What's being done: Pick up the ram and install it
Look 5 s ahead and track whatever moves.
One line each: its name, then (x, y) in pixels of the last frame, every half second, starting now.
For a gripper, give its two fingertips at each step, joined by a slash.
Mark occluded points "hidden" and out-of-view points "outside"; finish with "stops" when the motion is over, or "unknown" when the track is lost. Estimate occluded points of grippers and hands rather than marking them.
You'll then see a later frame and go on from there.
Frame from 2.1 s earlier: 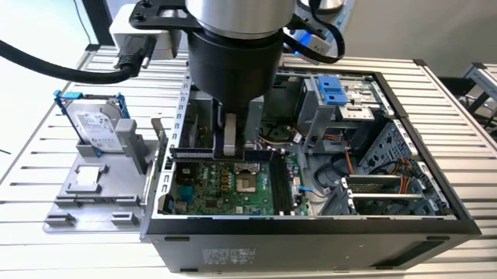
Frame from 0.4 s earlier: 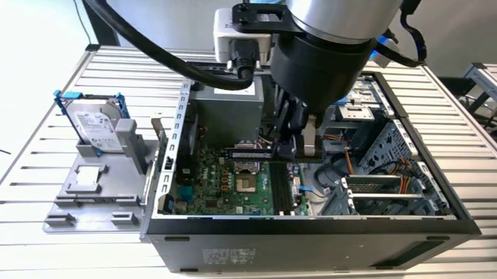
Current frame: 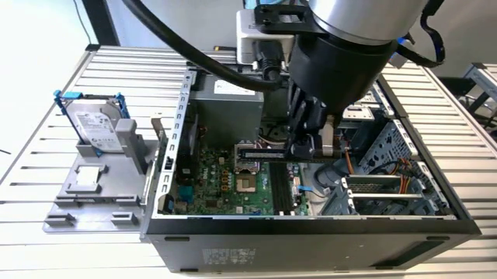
RAM stick: (290, 155) (309, 155) (326, 155) (340, 154) (352, 154) (354, 154) (350, 149) (345, 142) (340, 135) (334, 128) (331, 124)
gripper: (290, 155)/(290, 155) (306, 155)/(306, 155) (320, 155)/(320, 155) (333, 155)/(333, 155) (342, 155)/(342, 155) (342, 155)/(342, 155) (341, 151)/(341, 151) (338, 142)/(338, 142) (335, 135)/(335, 135) (333, 128)/(333, 128) (331, 124)/(331, 124)

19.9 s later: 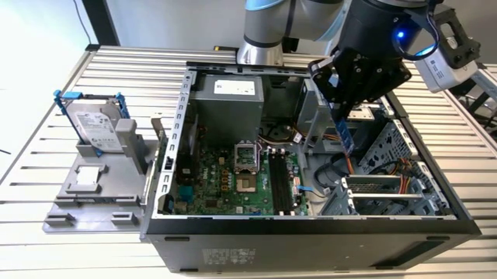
RAM stick: (339, 122) (336, 123) (332, 126) (328, 129) (325, 131) (322, 135) (320, 139) (319, 143) stops
gripper: (338, 118)/(338, 118) (335, 120)/(335, 120) (331, 123)/(331, 123) (326, 126)/(326, 126) (322, 128)/(322, 128) (320, 132)/(320, 132) (318, 135)/(318, 135) (317, 139)/(317, 139) stops

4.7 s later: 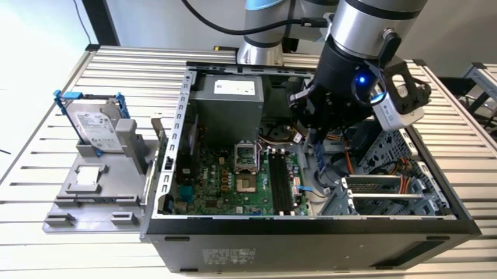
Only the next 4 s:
RAM stick: (318, 144) (316, 147) (314, 149) (312, 152) (311, 154) (309, 157) (306, 159) (303, 162) (301, 164)
gripper: (315, 140)/(315, 140) (314, 142)/(314, 142) (312, 145)/(312, 145) (310, 148)/(310, 148) (309, 151)/(309, 151) (307, 154)/(307, 154) (304, 156)/(304, 156) (302, 159)/(302, 159) (300, 162)/(300, 162)

